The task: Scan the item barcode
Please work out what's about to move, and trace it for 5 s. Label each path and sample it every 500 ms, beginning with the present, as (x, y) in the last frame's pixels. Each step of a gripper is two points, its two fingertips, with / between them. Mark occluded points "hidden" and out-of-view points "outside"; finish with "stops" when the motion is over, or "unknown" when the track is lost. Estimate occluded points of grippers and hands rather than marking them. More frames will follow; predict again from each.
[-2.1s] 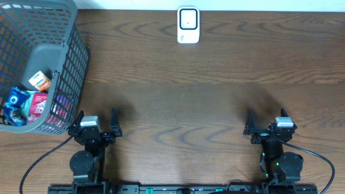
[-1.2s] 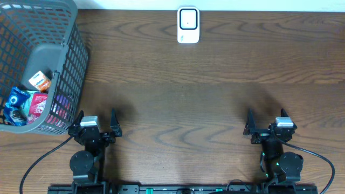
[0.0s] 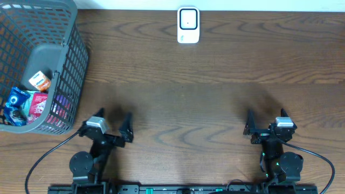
small orange tissue pack: (40, 81) (40, 81) (40, 81) (40, 81) (40, 81) (40, 81) (40, 81) (40, 82) (38, 75) (19, 37) (74, 34)
left gripper: (102, 108)/(130, 112) (113, 102)/(136, 116) (81, 73)/(129, 75) (29, 14)/(60, 22) (5, 24)/(23, 39) (24, 62)/(38, 53) (34, 71)/(51, 61) (37, 78)/(52, 71) (32, 77)/(46, 72) (11, 41)/(25, 44) (67, 36)/(76, 45)

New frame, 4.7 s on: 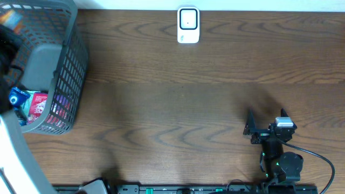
small orange tissue pack: (11, 21) (116, 43) (222, 65) (217, 80) (212, 87) (212, 87) (214, 85) (219, 80) stops
left gripper: (3, 27)/(16, 33) (109, 43)/(115, 52) (216, 58)/(214, 71) (215, 61)/(213, 74) (188, 50)/(187, 65) (187, 64)/(183, 81) (209, 78)/(204, 93) (214, 73)/(209, 87) (175, 35)/(172, 53) (35, 30)/(50, 45) (27, 88)/(41, 79)

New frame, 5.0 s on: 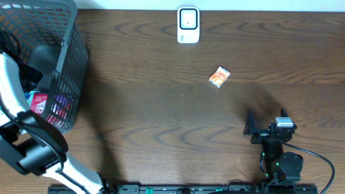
pink and purple pouch: (49, 109) (49, 109) (49, 110) (49, 109) (47, 103) (74, 80) (122, 46) (174, 61) (188, 75) (194, 80) (197, 81)
left gripper: (27, 88)/(41, 79) (32, 94)/(47, 88) (37, 100)/(52, 96) (39, 99)/(51, 97) (37, 93)/(50, 89) (66, 71)/(75, 78) (115, 39)/(117, 65) (178, 51)/(176, 71) (193, 66)/(199, 81) (199, 71)/(210, 85) (195, 53)/(202, 68)

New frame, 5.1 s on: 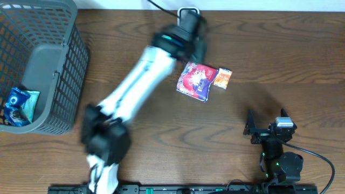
blue Oreo packet: (16, 106) hidden (16, 106) hidden hidden hidden hidden (53, 104) stops
left gripper: (193, 48)/(199, 64) (57, 26)/(70, 42) (14, 73)/(30, 73) (11, 97)/(28, 91) (13, 102)/(31, 96) (23, 105)/(36, 100) (28, 99)/(40, 95) (32, 93)/(44, 90) (35, 83)/(50, 78) (35, 86)/(50, 79) (37, 96)/(51, 89)

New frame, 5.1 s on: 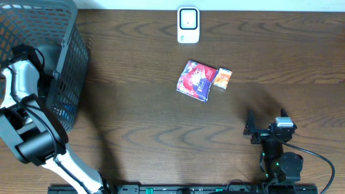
small orange tissue pack: (223, 78) (223, 78) (223, 78) (223, 78) (223, 78) (223, 78) (223, 78) (226, 78) (232, 77) stops
pink and purple pouch: (197, 81) (197, 81) (197, 81) (197, 81) (197, 81) (197, 81) (197, 81) (203, 81) (211, 80) stops
blue Oreo packet: (54, 102) (54, 101) (39, 68) (59, 41) (150, 47) (168, 66) (176, 79) (183, 86) (190, 87) (177, 82) (180, 82)
left gripper: (38, 98)/(51, 92) (40, 98)/(50, 94) (29, 68)/(40, 72) (53, 43)/(66, 51) (144, 47)/(154, 50) (163, 65)/(173, 67) (171, 78)/(181, 80) (178, 84)/(189, 86) (185, 85)/(196, 86) (173, 82)/(183, 82) (174, 82)/(187, 82)

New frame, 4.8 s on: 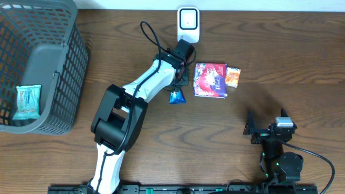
mint green wipes pack: (27, 102) (27, 102) (27, 102) hidden (27, 102) (27, 102) (27, 102) hidden hidden hidden (12, 66)
left gripper: (174, 82)/(185, 83) (175, 81)/(190, 81) (144, 46)/(162, 47) (19, 54)/(37, 57) (16, 75)/(36, 69) (20, 88)/(41, 81) (21, 97)/(44, 90) (20, 100)/(42, 94) (21, 102)/(40, 98) (20, 94)/(36, 90) (9, 68)/(22, 65)

